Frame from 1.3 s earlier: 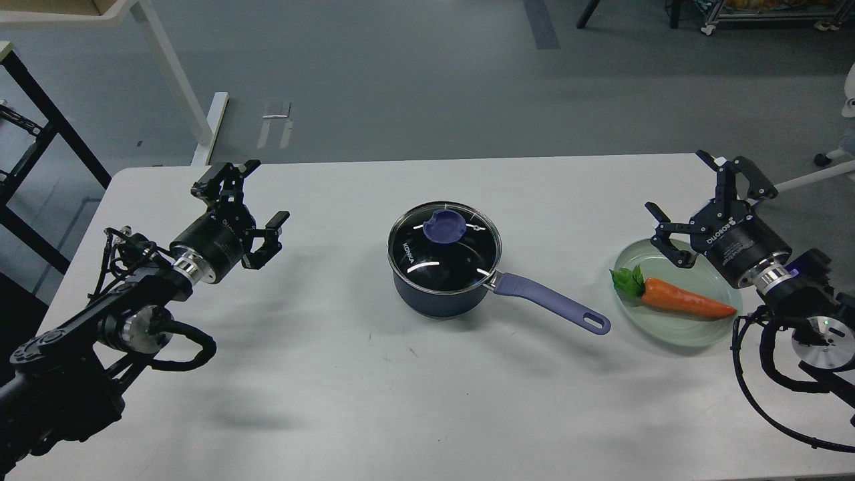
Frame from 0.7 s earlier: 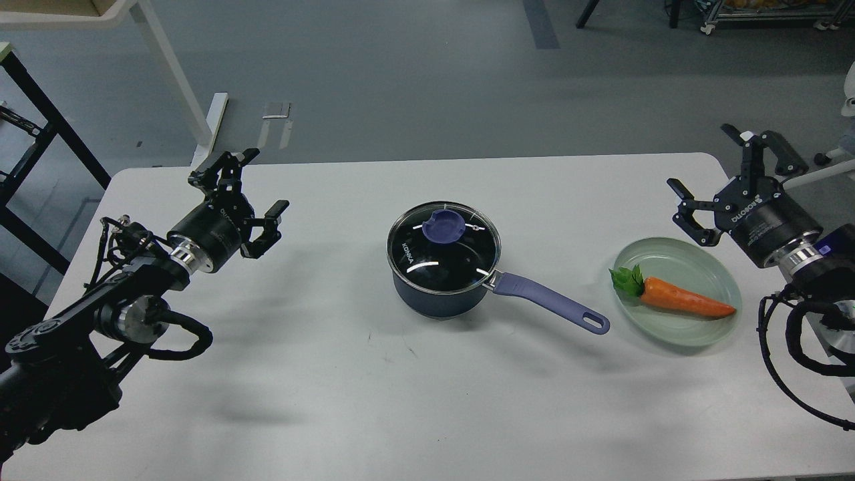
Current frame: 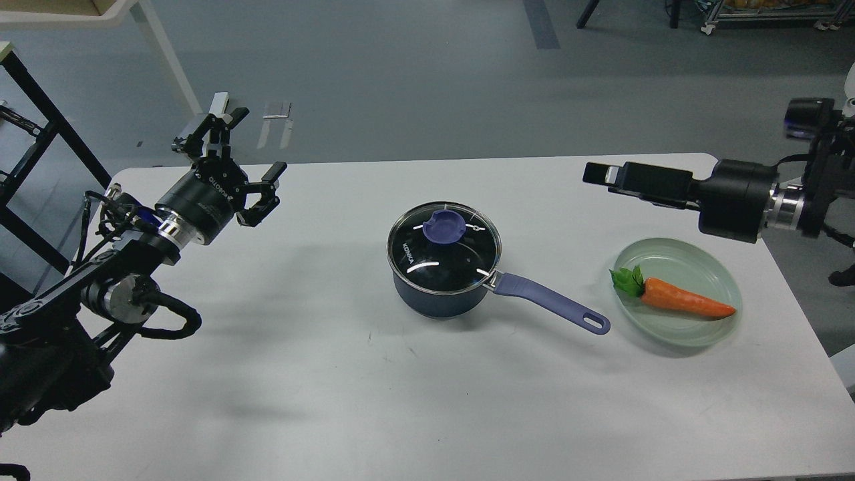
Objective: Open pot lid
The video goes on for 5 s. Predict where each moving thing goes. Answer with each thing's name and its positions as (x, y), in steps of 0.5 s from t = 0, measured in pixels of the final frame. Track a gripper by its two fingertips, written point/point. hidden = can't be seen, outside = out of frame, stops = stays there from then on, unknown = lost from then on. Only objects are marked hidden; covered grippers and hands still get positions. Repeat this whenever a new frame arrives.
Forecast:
glass lid with blue knob: (445, 247) (445, 247) (445, 247) (444, 248) (442, 249) (442, 249) (443, 249) (444, 250) (446, 245) (410, 232) (279, 247)
robot's left gripper: (241, 109)/(277, 159) (240, 99)/(277, 150) (244, 96)/(282, 147) (245, 95)/(283, 146) (271, 67)/(301, 122) (469, 184)/(436, 155) (488, 240)/(462, 192) (472, 250)/(446, 208) (459, 241)/(450, 227) (440, 212)/(431, 195) (272, 236)/(261, 220)
robot's right gripper: (580, 185)/(605, 191) (563, 313)/(587, 274) (545, 322)/(559, 296) (544, 317)/(553, 299) (547, 314)/(554, 301) (548, 313)/(555, 299) (548, 314)/(555, 300) (550, 314)/(557, 300) stops

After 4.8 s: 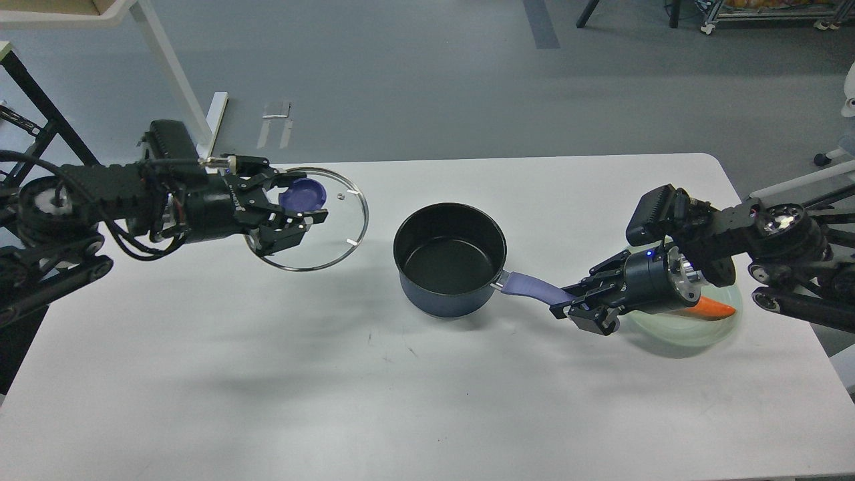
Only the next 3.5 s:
glass lid with blue knob: (307, 219) (229, 295) (232, 310) (239, 309) stops
robot's left gripper: (322, 206)/(312, 189) (243, 280)/(232, 265) (244, 298)/(230, 280) (251, 308)/(225, 275) (256, 297)/(223, 263) (243, 131)/(224, 161) (230, 49)/(242, 103) (238, 52)/(263, 106)
robot's right gripper: (555, 312)/(562, 299) (554, 312)/(562, 298) (554, 311)/(562, 297) (554, 310)/(561, 296) (553, 309)/(561, 294) (557, 317)/(580, 278) (603, 111)/(628, 129) outside/(680, 47)

